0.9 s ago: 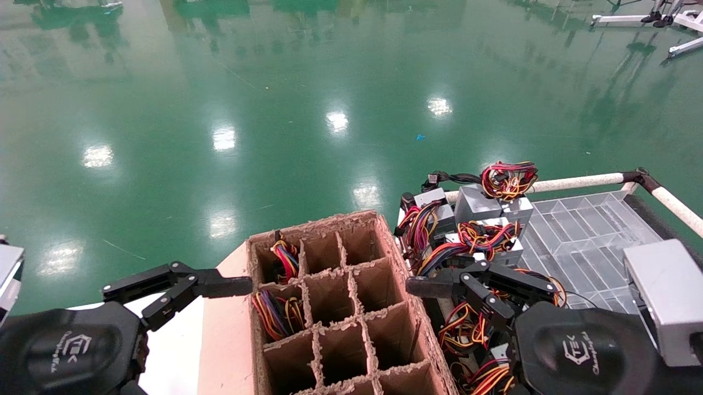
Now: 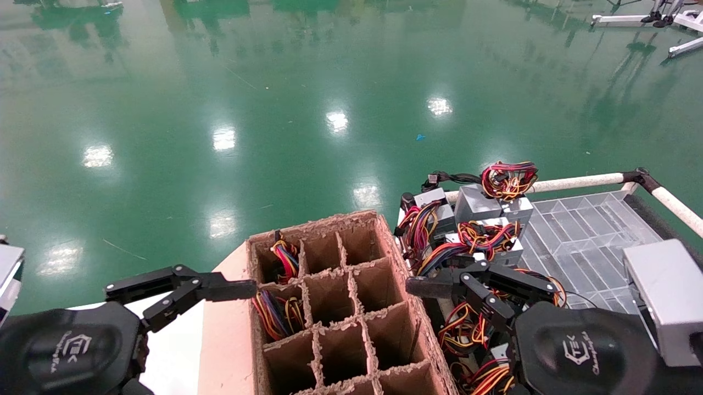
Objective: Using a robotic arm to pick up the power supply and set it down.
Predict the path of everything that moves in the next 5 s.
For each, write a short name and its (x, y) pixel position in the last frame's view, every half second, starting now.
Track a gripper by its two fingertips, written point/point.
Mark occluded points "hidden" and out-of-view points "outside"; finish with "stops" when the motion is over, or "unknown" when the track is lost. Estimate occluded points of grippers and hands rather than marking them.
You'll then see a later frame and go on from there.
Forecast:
grey power supply with colored cables: (288, 281) (288, 281) (288, 281) (288, 281) (288, 281) (288, 281) (287, 281) (287, 280) (283, 274) (278, 225) (373, 138)
robot's left gripper: outside/(253, 287) (262, 385)/(262, 299) (271, 355)/(271, 321) (272, 341)/(272, 333) (272, 340)/(272, 334) (272, 340)/(272, 334) (272, 347)/(272, 327) (266, 373)/(266, 307) outside/(256, 291) outside/(251, 285) outside/(251, 285)
robot's right gripper: outside/(414, 313) (391, 357)/(400, 284) (328, 288)/(346, 245) (295, 268)/(316, 231) (277, 275)/(301, 238) (269, 278)/(293, 245) (270, 277)/(288, 253) (274, 268)/(281, 259) (270, 238)/(272, 236) (276, 167)/(278, 166) (363, 74)/(366, 72)

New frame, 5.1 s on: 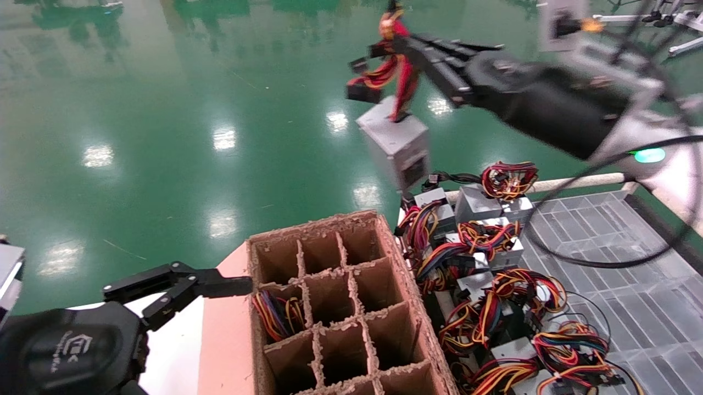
grey power supply with colored cables: (392, 121) (496, 156) (554, 178) (570, 191) (545, 210) (539, 227) (545, 236) (545, 239) stops
robot's right gripper: (390, 66)/(393, 64) (520, 78)/(523, 75) (602, 81)/(605, 79) (595, 121)/(598, 119) (562, 148)/(564, 147) (554, 174)/(557, 174) (566, 192)/(568, 192) (565, 197)/(569, 196) (550, 187)/(564, 183) (503, 190)/(525, 180) (461, 211)/(482, 188)

